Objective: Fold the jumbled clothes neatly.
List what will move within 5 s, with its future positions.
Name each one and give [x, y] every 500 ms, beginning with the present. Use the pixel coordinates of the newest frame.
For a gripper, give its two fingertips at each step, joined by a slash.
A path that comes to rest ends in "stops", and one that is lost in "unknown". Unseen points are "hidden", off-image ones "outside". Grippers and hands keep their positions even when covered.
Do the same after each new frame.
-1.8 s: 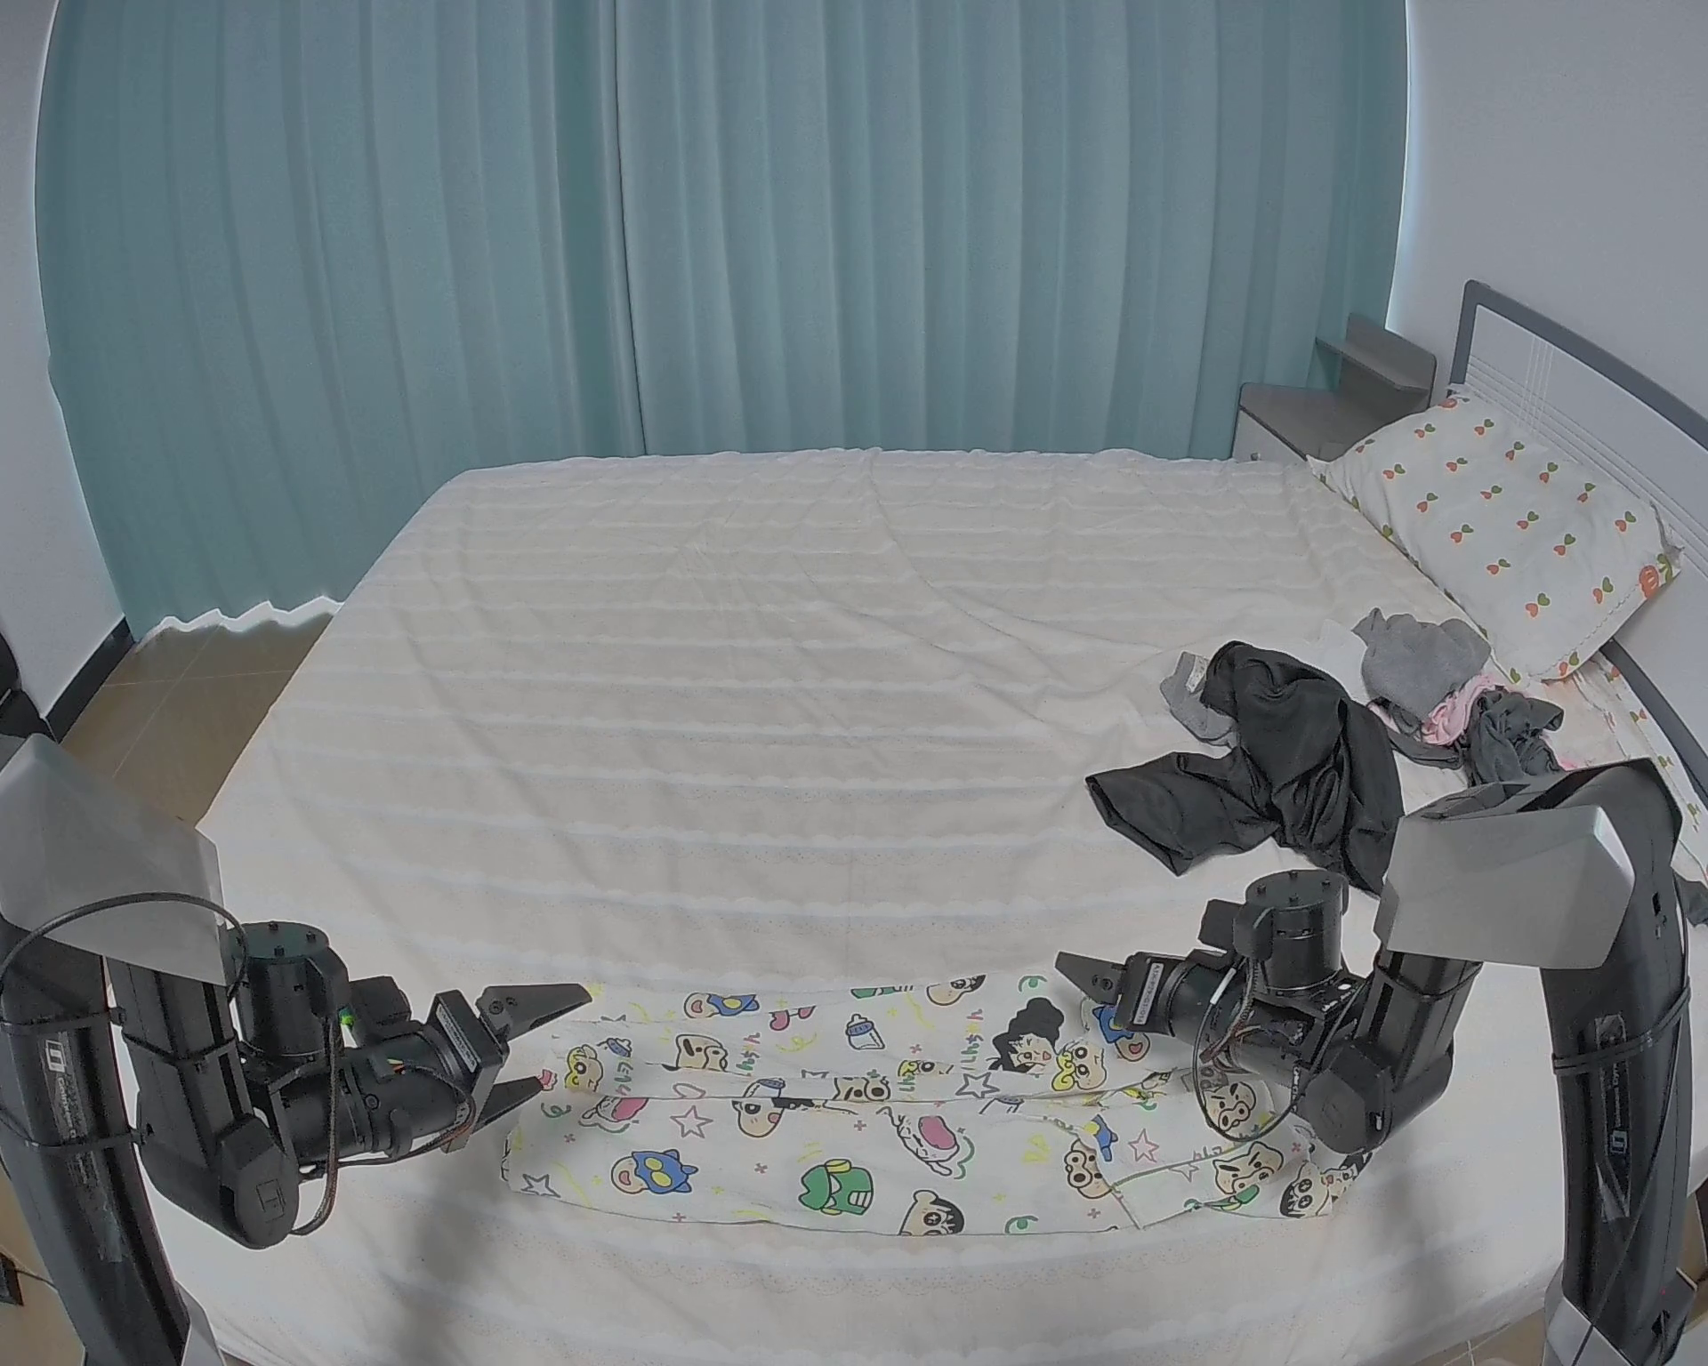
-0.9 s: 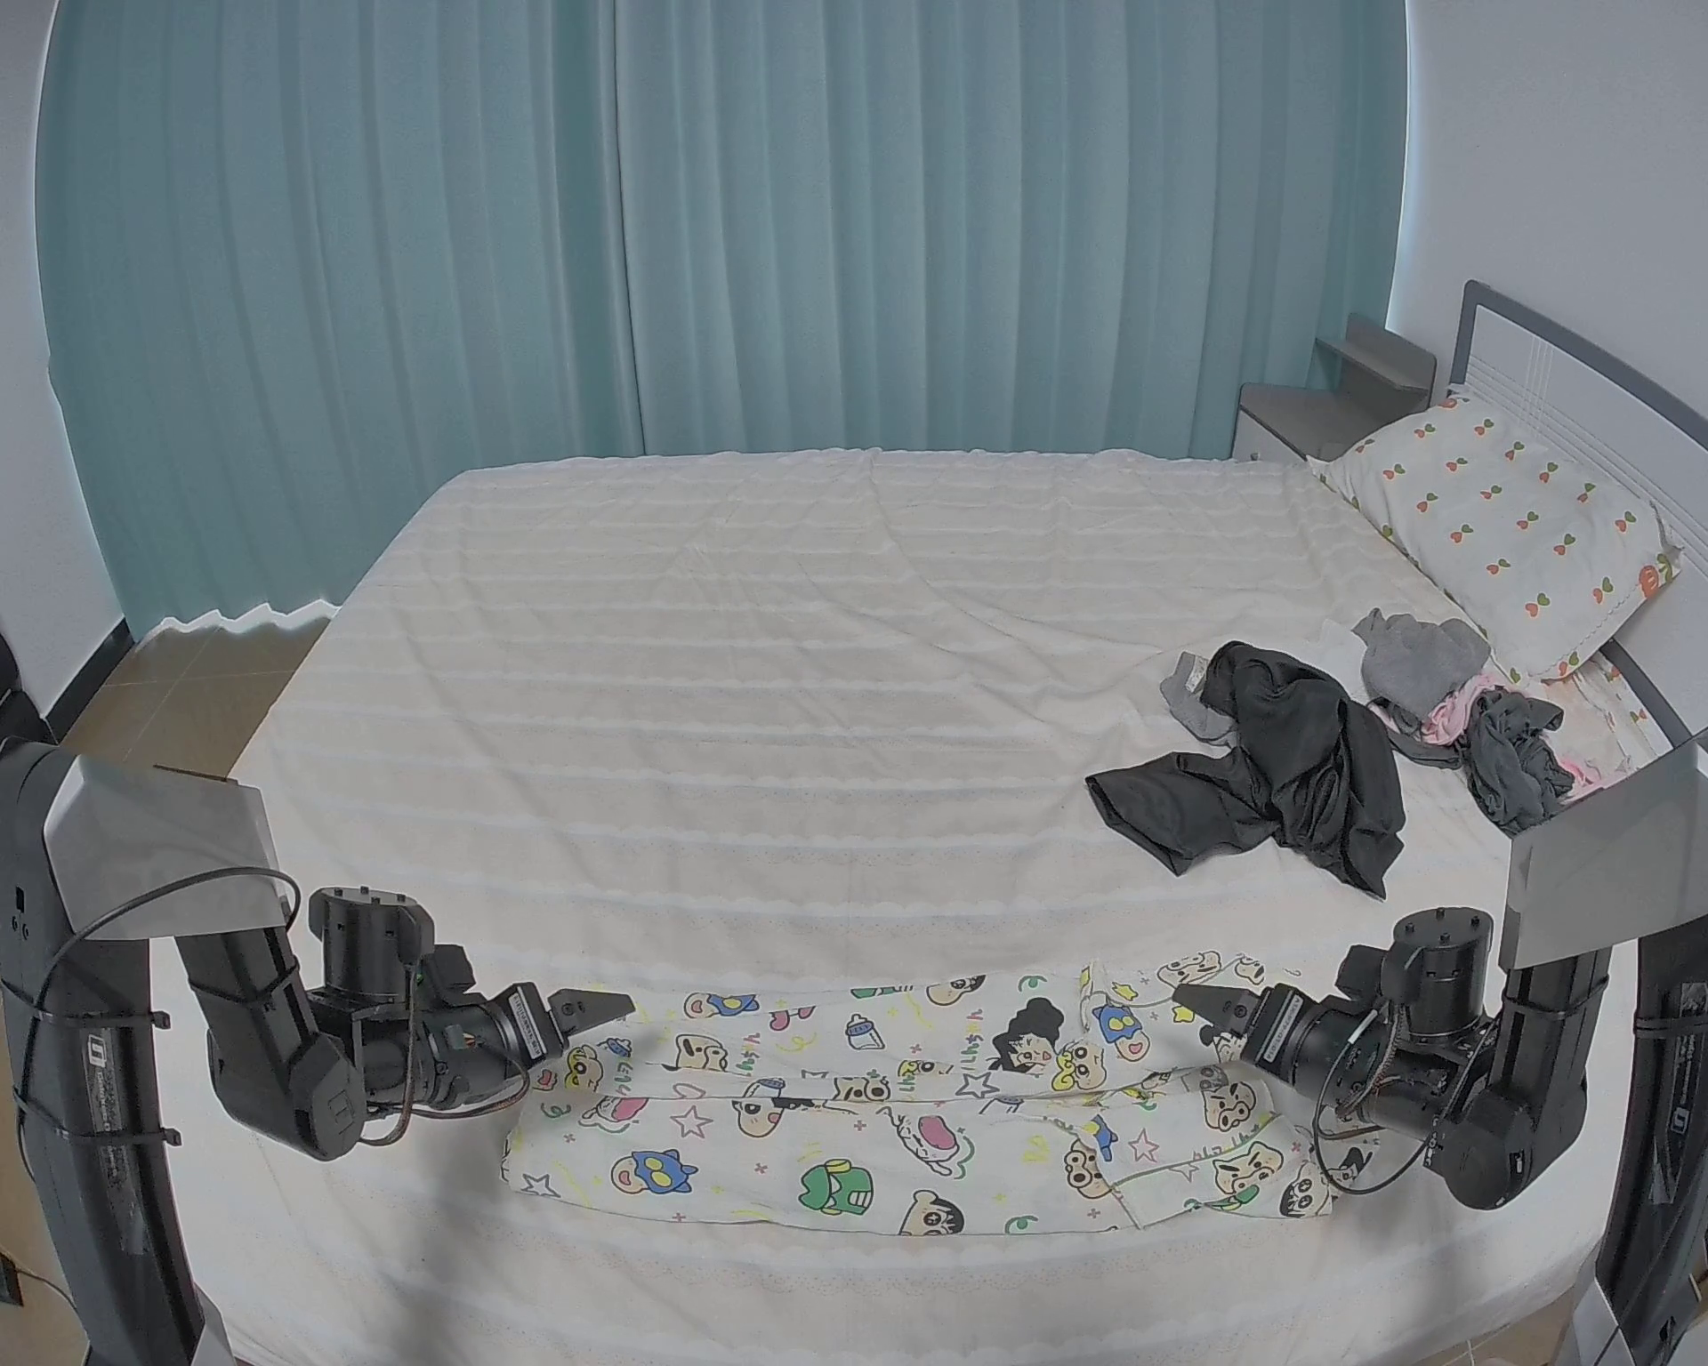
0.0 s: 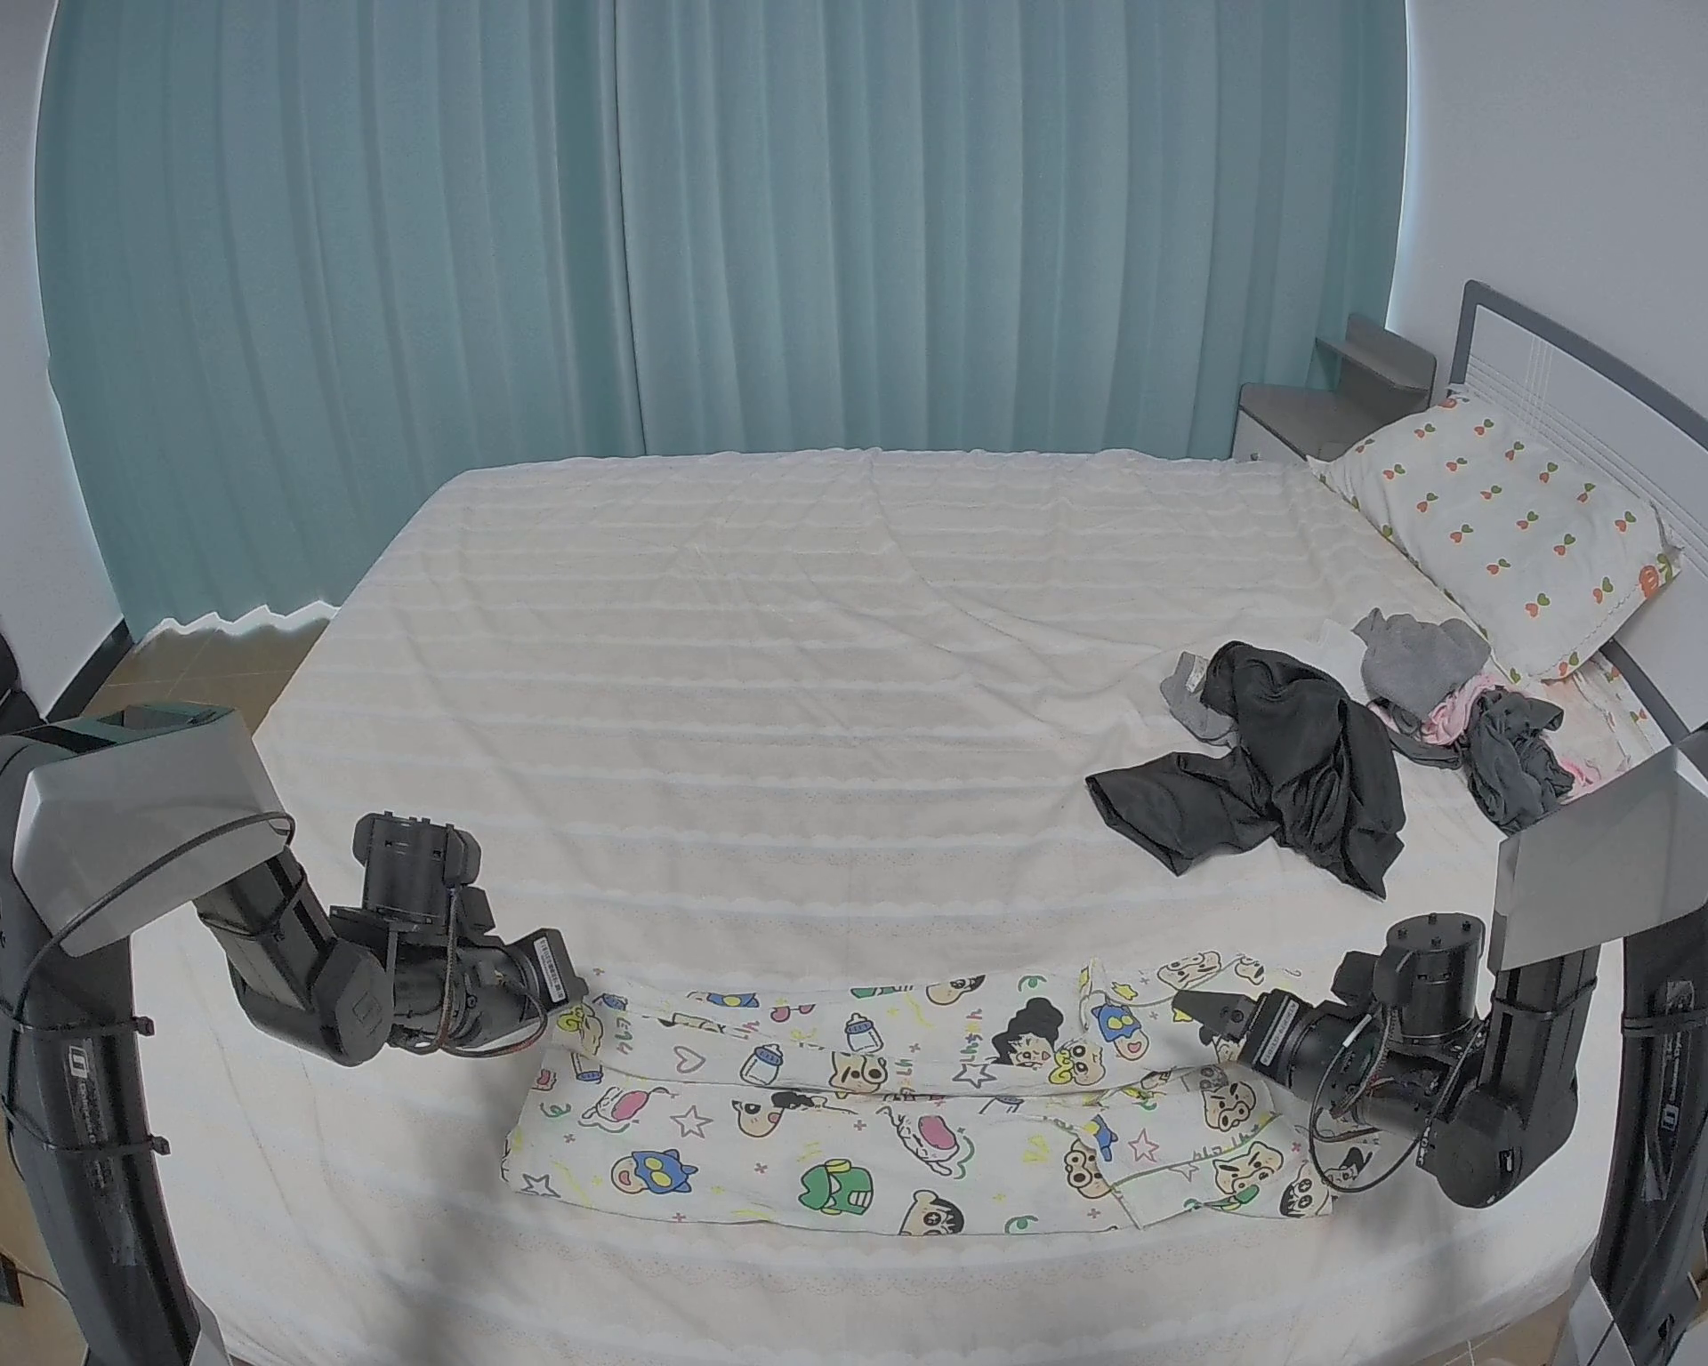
white cartoon-print pants: [939, 1096] [926, 1086] [905, 1067] [899, 1065] [919, 1079] [935, 1092] stops
robot's left gripper: [578, 986]/[583, 984] [584, 896]/[589, 894] [585, 830]/[589, 828] [584, 827]/[588, 825] [569, 912]/[574, 911] [545, 1013]/[550, 1012] [544, 1077]/[549, 1078] [506, 1073]/[588, 1080] [490, 1078]/[582, 1062] [539, 1052]/[642, 1036] [541, 1069]/[650, 1070]
robot's right gripper: [1179, 995]/[1252, 1038] [1166, 994]/[1236, 1037] [1153, 1011]/[1223, 1053] [1151, 1016]/[1221, 1057] [1151, 1018]/[1221, 1059] [1151, 1021]/[1221, 1062] [1150, 1024]/[1221, 1065] [1155, 1030]/[1226, 1071] [1172, 1034]/[1244, 1076] stops

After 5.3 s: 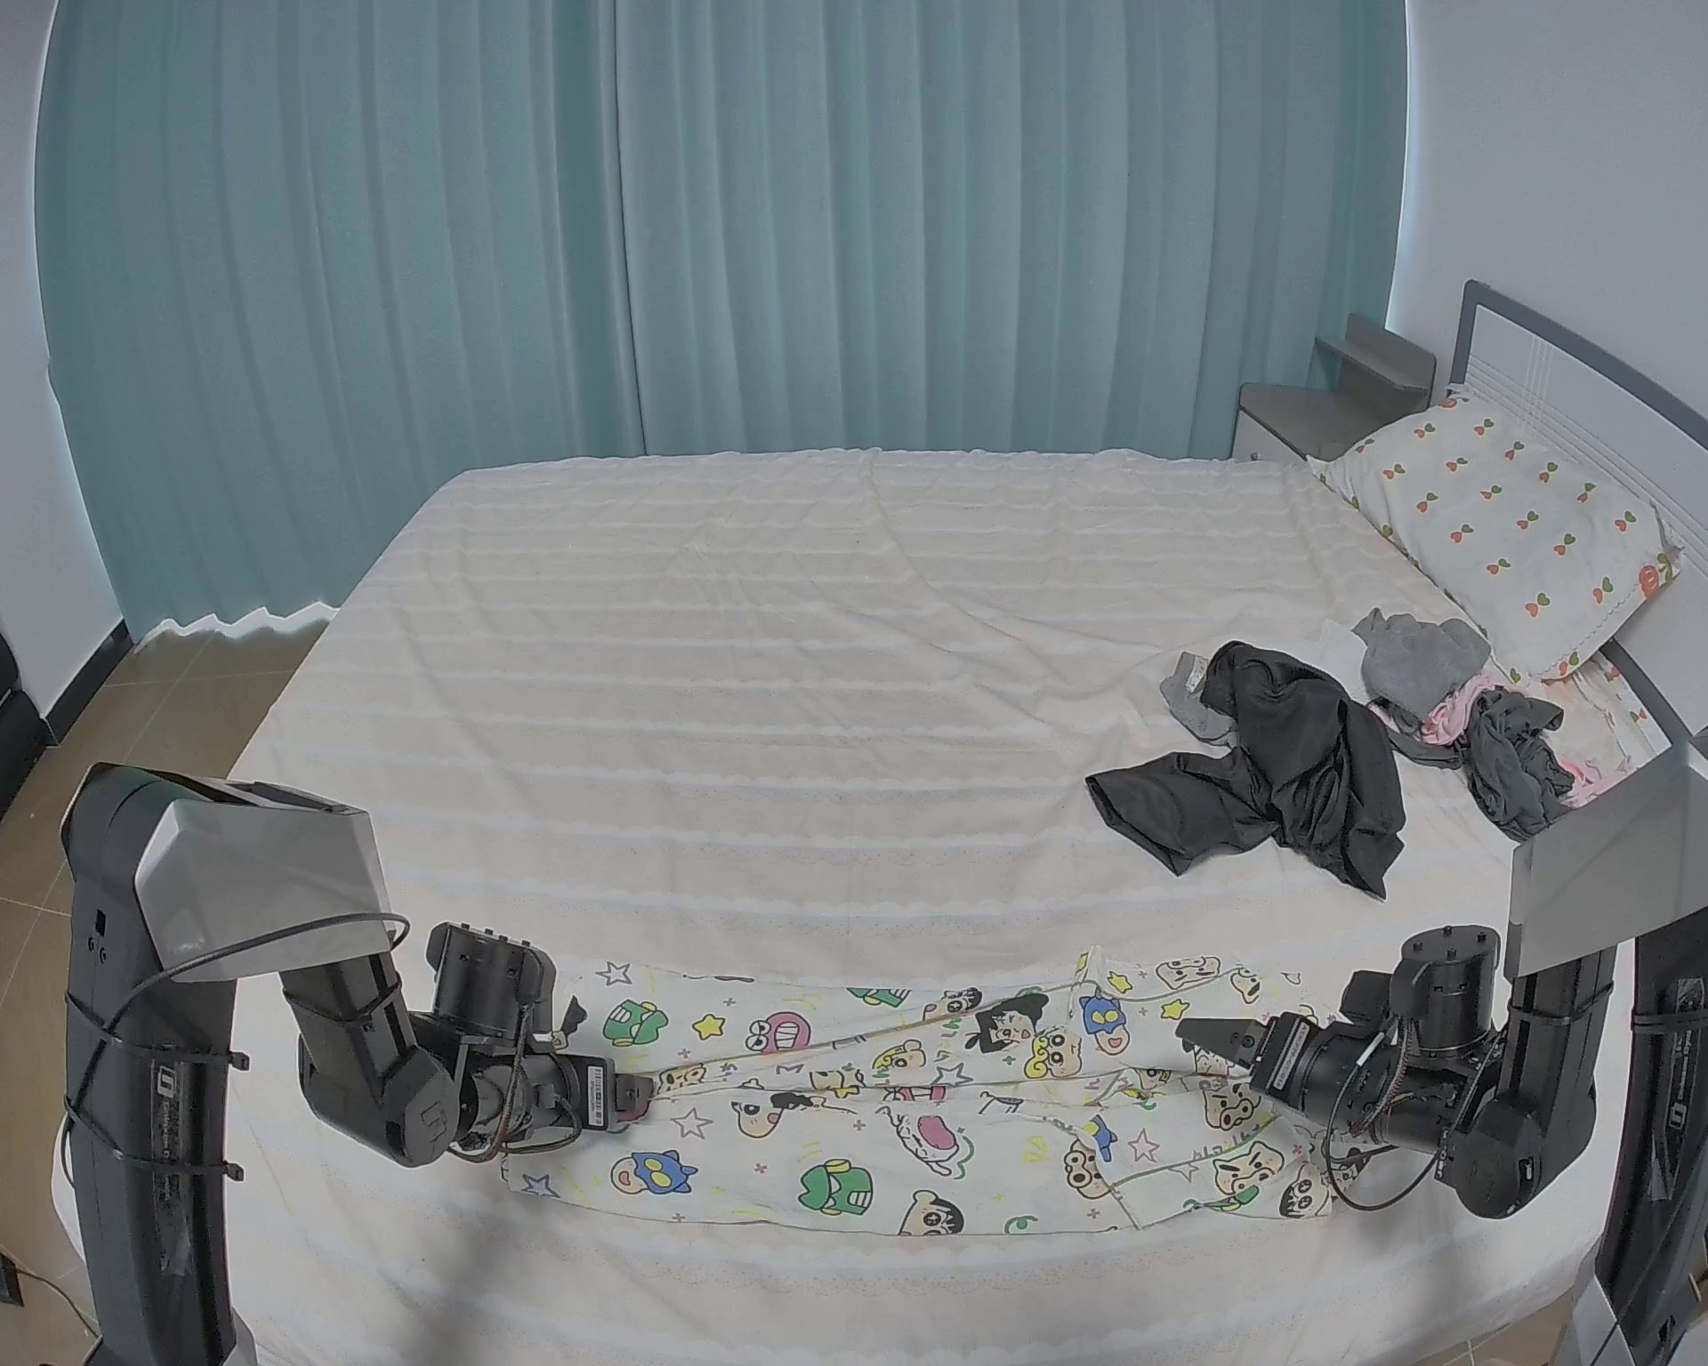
white cartoon-print pants: [937, 1096] [937, 1096] [923, 1096] [858, 1091] [744, 1085] [619, 1070] [653, 1074] [715, 1081] [735, 1086] [745, 1089] [746, 1070]
robot's left gripper: [538, 1074]/[635, 1084] [582, 1078]/[588, 1079] [532, 1068]/[539, 1068] [446, 1044]/[452, 1044] [288, 968]/[294, 967] [216, 914]/[221, 912] [436, 879]/[443, 877] [699, 899]/[708, 895] [754, 959]/[812, 937] [680, 1006]/[817, 947] [649, 1039]/[755, 951]
robot's right gripper: [1184, 1026]/[1255, 1066] [1184, 1026]/[1256, 1066] [1203, 969]/[1271, 1013] [1260, 939]/[1315, 999] [1265, 951]/[1317, 1015] [1266, 957]/[1318, 1021] [1262, 964]/[1314, 1027] [1256, 974]/[1310, 1037] [1252, 982]/[1307, 1044] [1246, 994]/[1303, 1054] [1233, 1009]/[1292, 1067]

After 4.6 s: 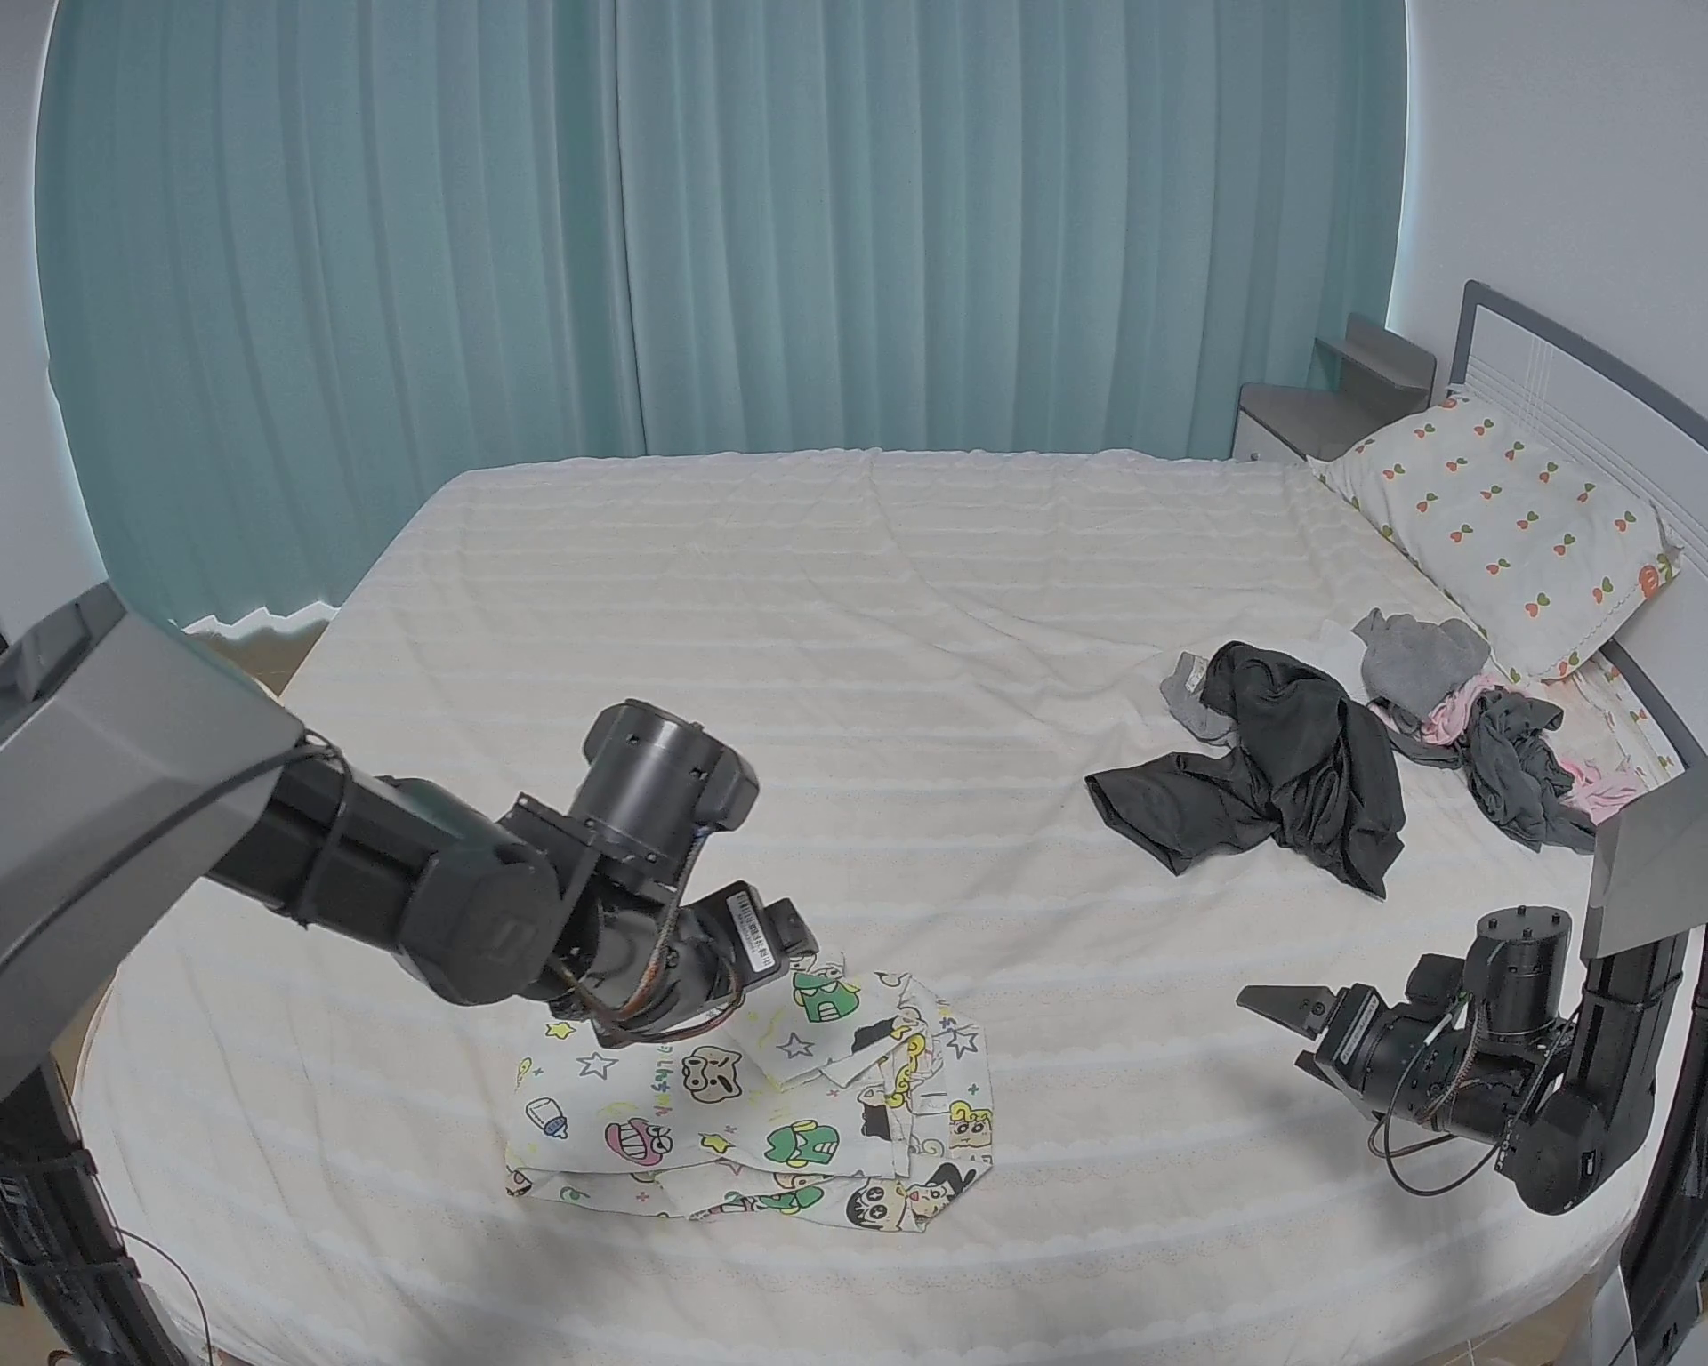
white cartoon-print pants: [745, 1089] [747, 1066] [749, 1042] [827, 1040] [934, 1045] [957, 1049] stops
robot's left gripper: [658, 1023]/[792, 960] [650, 1045]/[750, 954] [635, 1071]/[721, 975] [615, 1076]/[697, 979] [635, 1018]/[698, 924] [643, 1091]/[704, 1011] stops
robot's right gripper: [1243, 997]/[1300, 1057] [1231, 1012]/[1290, 1070] [1216, 1029]/[1278, 1085] [1154, 943]/[1222, 996] [1001, 918]/[1080, 967] [958, 1013]/[1044, 1053] [948, 1026]/[1037, 1063] [994, 1016]/[998, 1018] [1049, 939]/[1052, 942] [1085, 890]/[1088, 892] [1070, 862]/[1131, 914]

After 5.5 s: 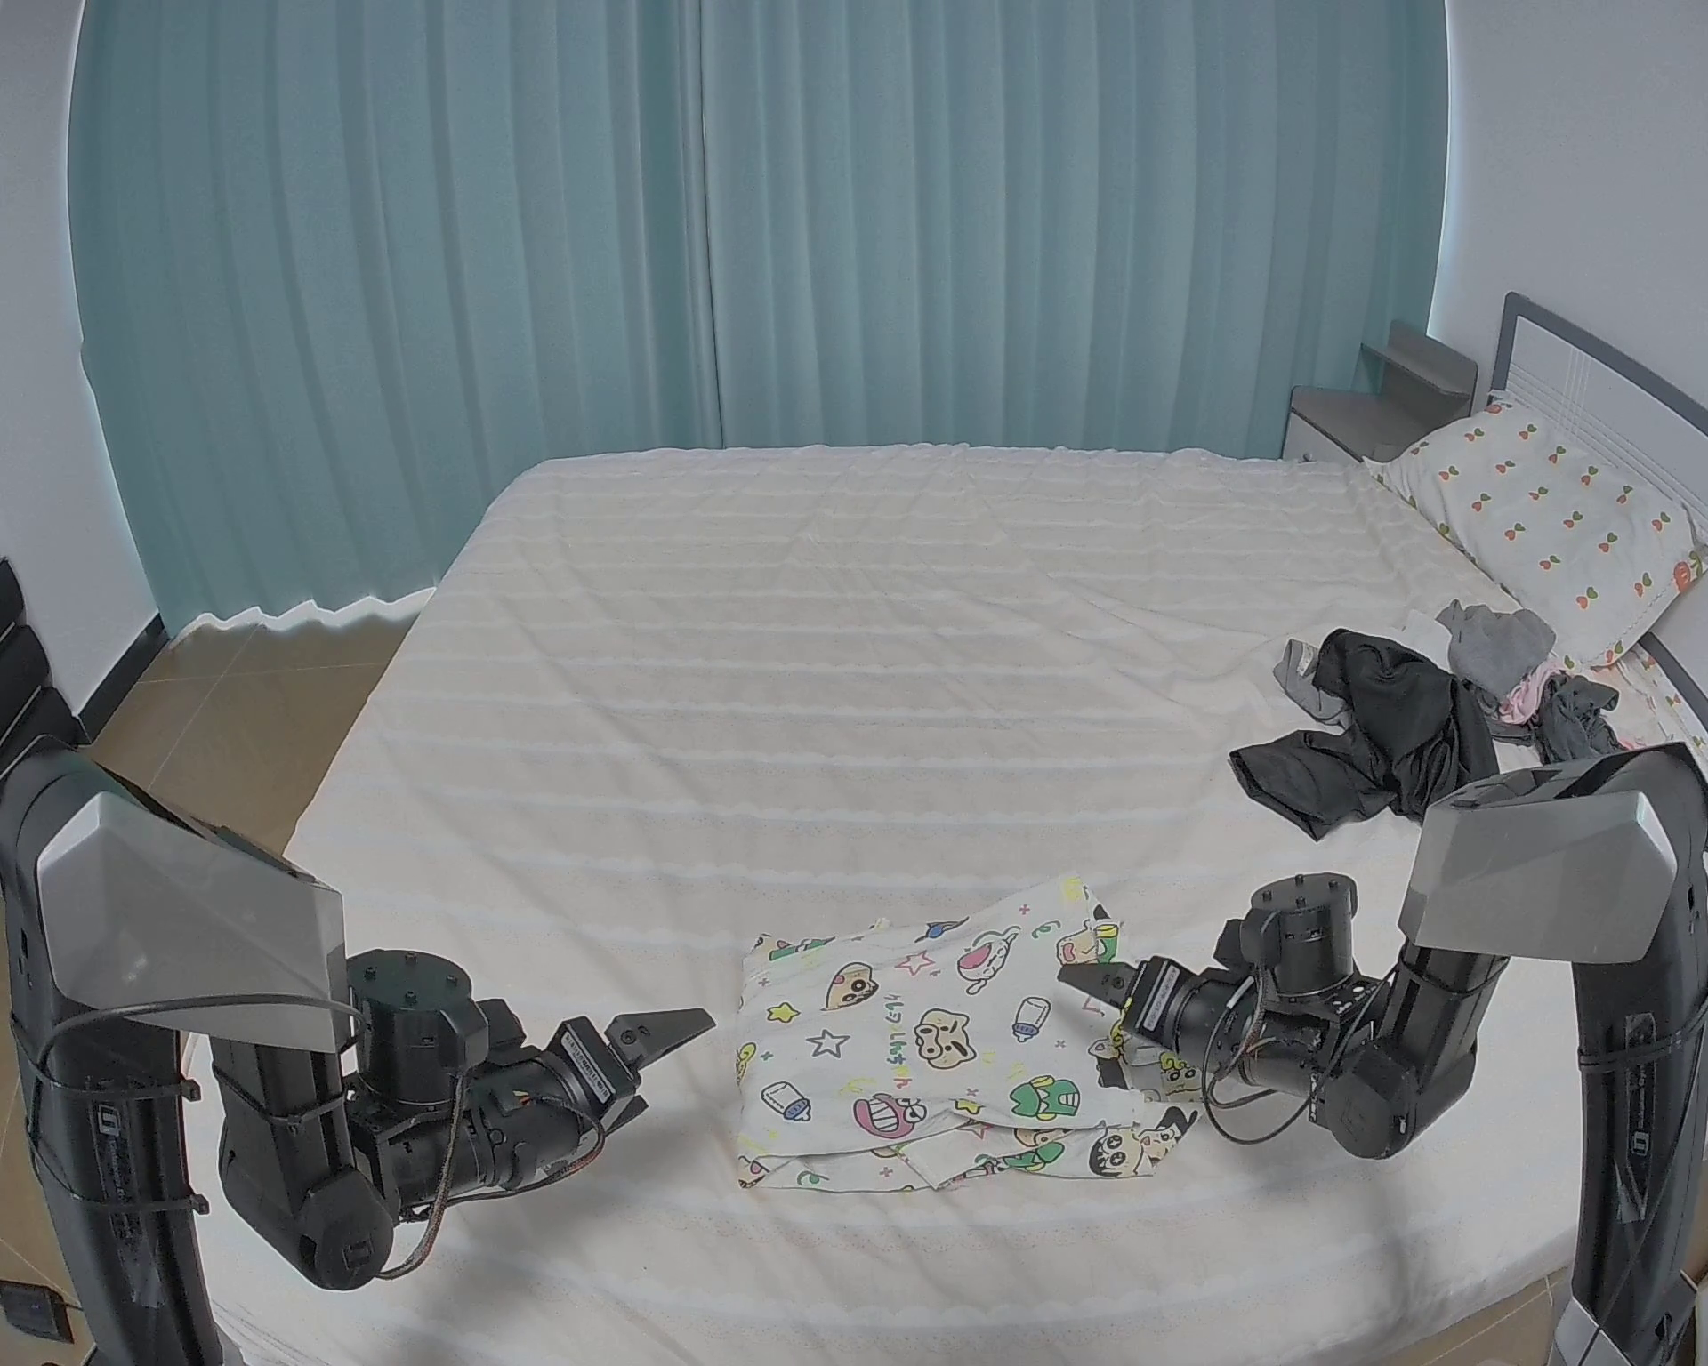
robot's right gripper: [1062, 981]/[1144, 1022] [1045, 1030]/[1134, 1059] [1087, 1075]/[1091, 1076] [1127, 1086]/[1131, 1087] [1151, 1086]/[1156, 1087] [1083, 1030]/[1167, 1044] [1049, 992]/[1134, 1009] [1057, 1015]/[1084, 1020] [1103, 1022]/[1106, 1023] [1138, 1016]/[1142, 1017] [1160, 998]/[1164, 999]

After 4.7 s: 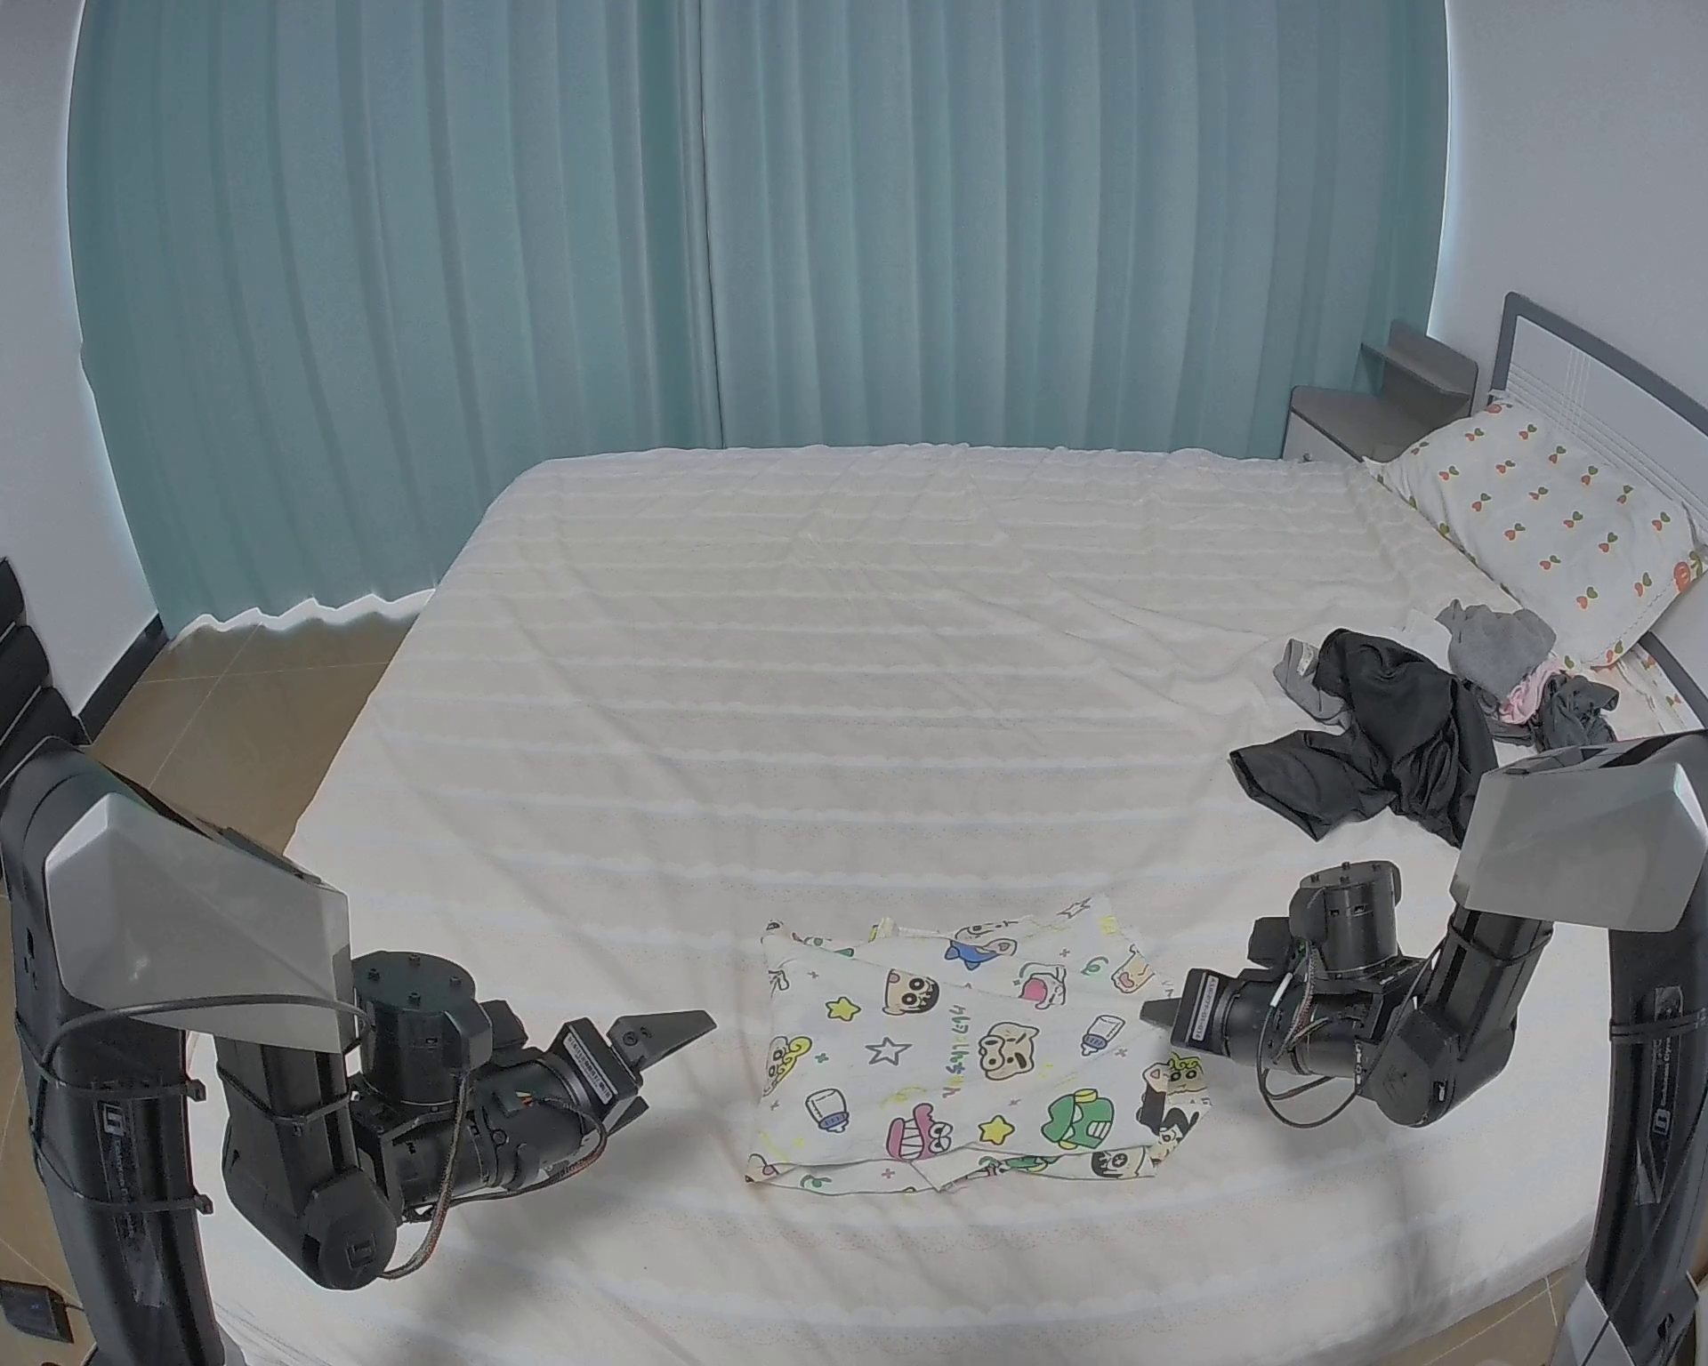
robot's left gripper: [640, 1102]/[705, 1024] [641, 1101]/[706, 1023] [657, 1075]/[735, 1016] [689, 1061]/[790, 1031] [753, 1056]/[860, 1035] [818, 1056]/[826, 1055] [809, 1069]/[818, 1067] [807, 1063]/[816, 1061] [818, 1062]/[827, 1060] [843, 1057]/[852, 1055] [860, 1052]/[869, 1050]
robot's right gripper: [1149, 1005]/[1152, 1006] [1154, 1009]/[1159, 1011] [1122, 1031]/[1207, 1042] [1116, 1039]/[1200, 1048] [1045, 1049]/[1130, 1056] [1066, 1040]/[1071, 1042] [1073, 1035]/[1079, 1037] [1079, 1039]/[1084, 1041] [1079, 1034]/[1085, 1035] [1085, 1033]/[1090, 1035] [1098, 1024]/[1103, 1026]

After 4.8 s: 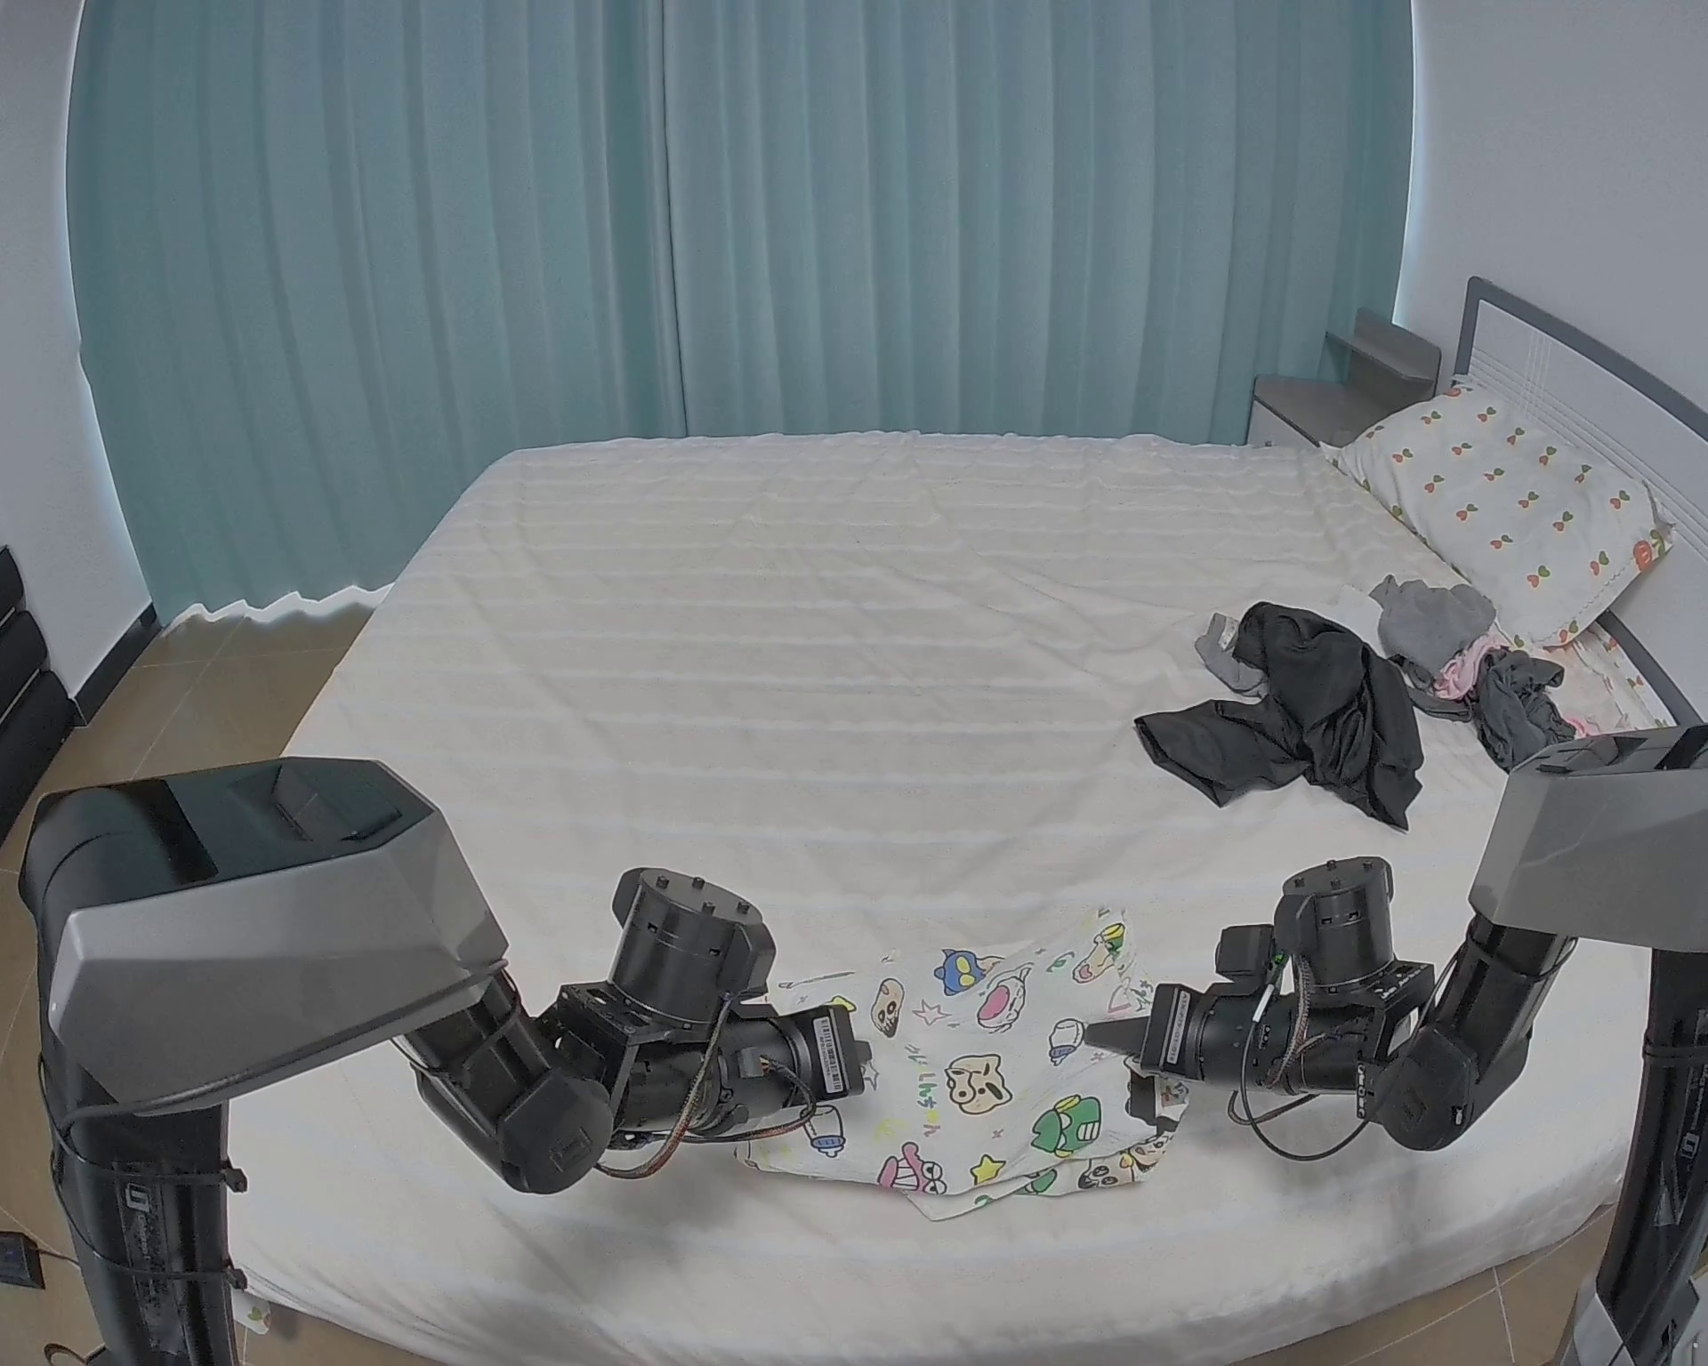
white cartoon-print pants: [963, 1070] [975, 1067] [978, 1069] [966, 1083] [960, 1097] stops
robot's left gripper: [853, 1054]/[862, 1052] [866, 1050]/[875, 1048] [867, 1051]/[876, 1049] [841, 1063]/[850, 1061] [769, 1100]/[863, 1081] [661, 1188]/[794, 1186] [673, 1101]/[808, 1074] [467, 917]/[605, 873] [127, 880]/[235, 860] outside/[91, 1090] [90, 1140]/[214, 1213]
robot's right gripper: [1092, 1030]/[1098, 1031] [1103, 1019]/[1109, 1021] [1109, 1015]/[1115, 1016] [1096, 1034]/[1102, 1036] [1068, 1057]/[1119, 1066] [1088, 1118]/[1186, 1109] [1111, 1025]/[1211, 1032] [1306, 814]/[1408, 828] [1599, 886]/[1679, 868] [1656, 1082]/outside [1582, 1174]/[1680, 1098]

